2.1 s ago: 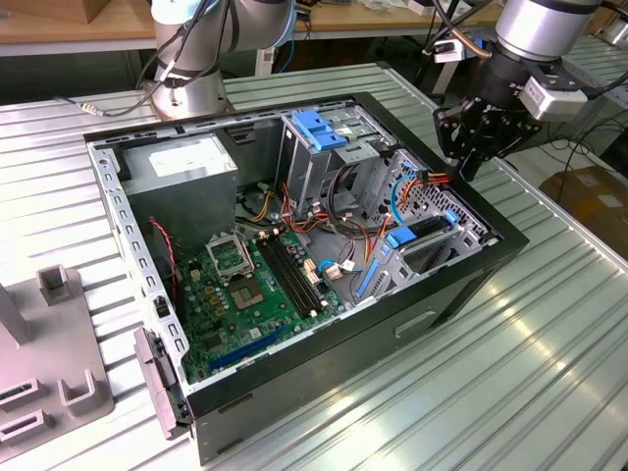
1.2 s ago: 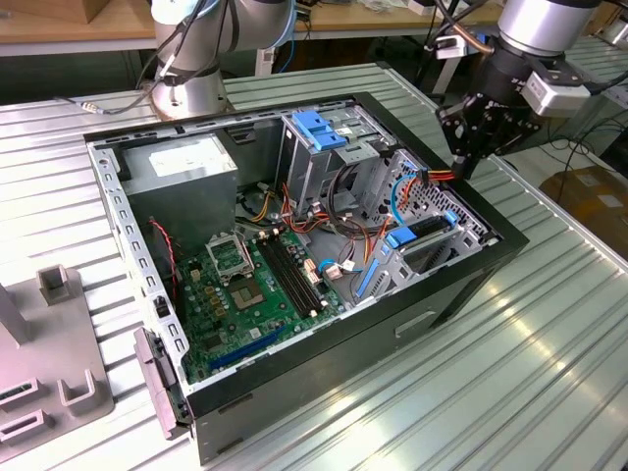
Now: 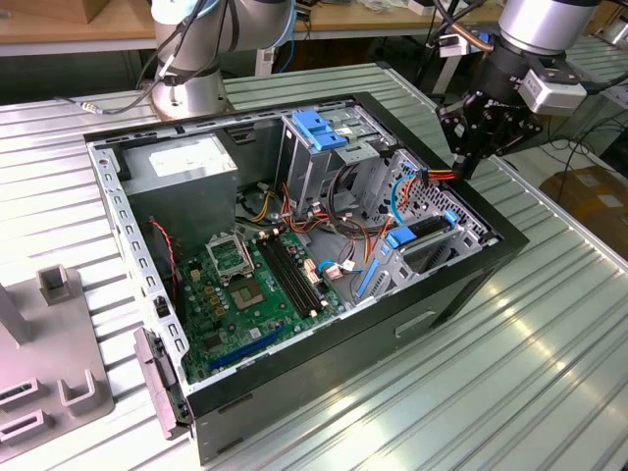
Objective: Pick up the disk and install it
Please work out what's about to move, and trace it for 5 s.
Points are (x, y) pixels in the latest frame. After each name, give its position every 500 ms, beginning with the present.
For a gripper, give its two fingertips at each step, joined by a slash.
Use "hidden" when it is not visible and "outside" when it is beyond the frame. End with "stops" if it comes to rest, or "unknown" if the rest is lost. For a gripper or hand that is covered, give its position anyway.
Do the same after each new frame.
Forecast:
black SATA power connector: (459, 174) (455, 176) (453, 177) (452, 178) (450, 179) (448, 181) stops
gripper: (459, 171)/(463, 171) (454, 173)/(459, 173) (453, 174)/(458, 174) (452, 174)/(457, 175) (451, 175)/(456, 176) stops

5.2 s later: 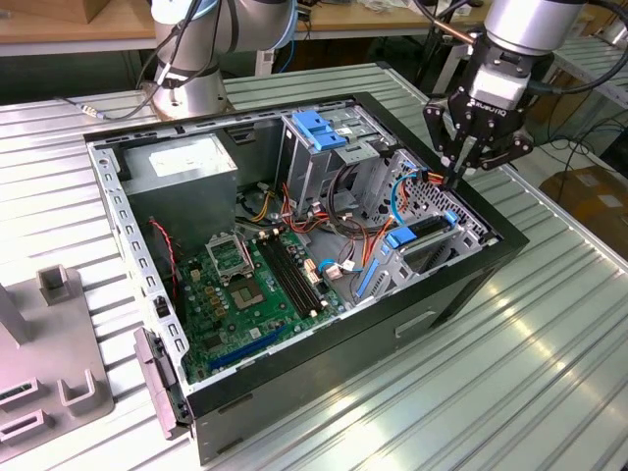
black SATA power connector: (446, 184) (445, 184) (444, 184) (443, 185) (442, 185) (440, 187) (439, 188) (437, 190) (436, 193) (436, 196) (435, 200)
gripper: (449, 179)/(454, 181) (449, 179)/(453, 181) (447, 180)/(452, 182) (444, 181)/(448, 184) (443, 182)/(448, 184) (443, 182)/(447, 185) (443, 183)/(447, 186) (440, 184)/(445, 187) (437, 185)/(442, 188) stops

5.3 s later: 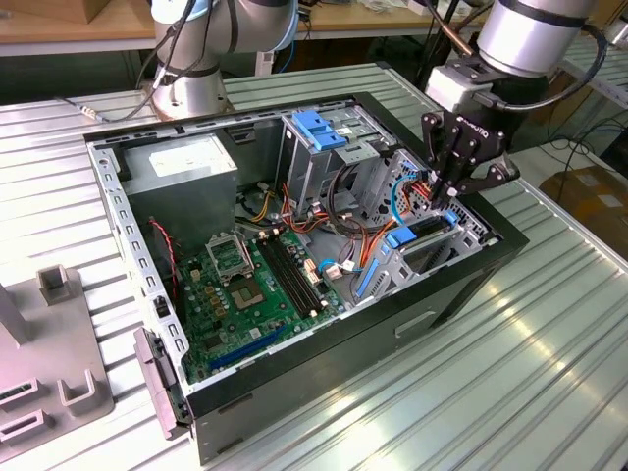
black SATA power connector: (435, 202) (435, 210) (435, 211) (434, 212) (434, 214) stops
gripper: (440, 198)/(444, 202) (436, 206)/(440, 209) (437, 206)/(440, 210) (436, 207)/(439, 211) (435, 209)/(439, 213) (435, 209)/(438, 213) stops

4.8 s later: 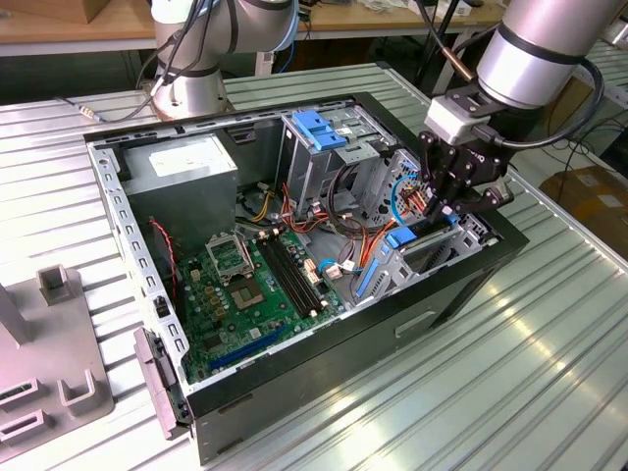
gripper: (432, 213)/(436, 217) (432, 213)/(436, 217) (432, 213)/(436, 217) (431, 210)/(438, 217) (433, 207)/(440, 215) (433, 206)/(441, 214) (437, 209)/(437, 210) (437, 209)/(437, 209) (437, 209)/(437, 209) (437, 209)/(437, 209) (441, 203)/(441, 203)

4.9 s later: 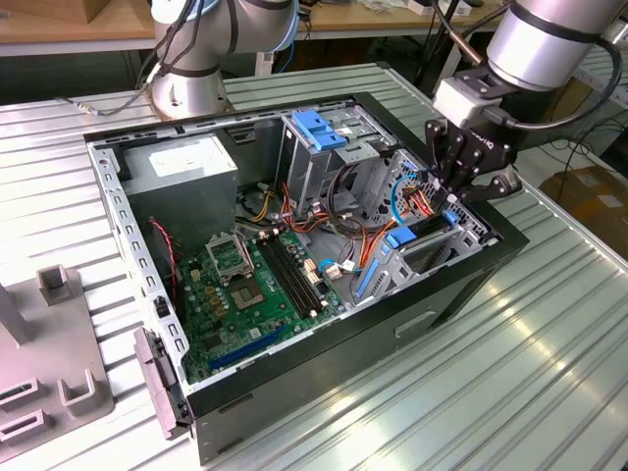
gripper: (440, 205)/(440, 205) (446, 195)/(446, 195) (450, 187)/(451, 187) (440, 177)/(440, 177) (434, 171)/(434, 171) (430, 168)/(430, 169) (428, 171)/(428, 171) (427, 168)/(428, 169) (426, 168)/(430, 171) (423, 166)/(427, 169) (419, 165)/(431, 175)

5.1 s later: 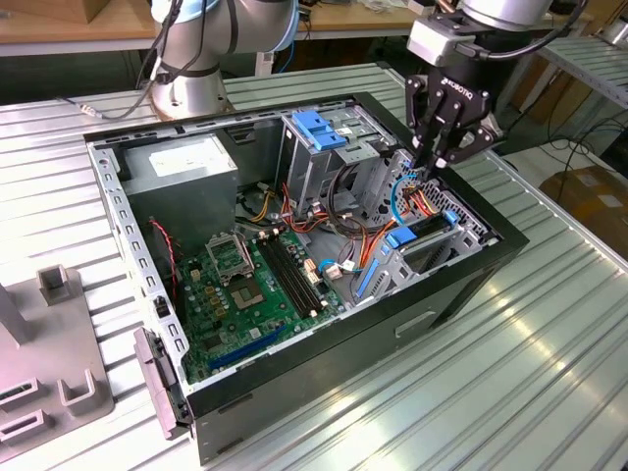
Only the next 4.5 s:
gripper: (419, 165)/(431, 175) (415, 163)/(426, 172) (420, 170)/(424, 173) (422, 172)/(423, 173) (420, 172)/(425, 175) (421, 173)/(425, 177) (419, 174)/(427, 180) (422, 179)/(425, 181) (426, 184)/(429, 187) (425, 188)/(428, 190)

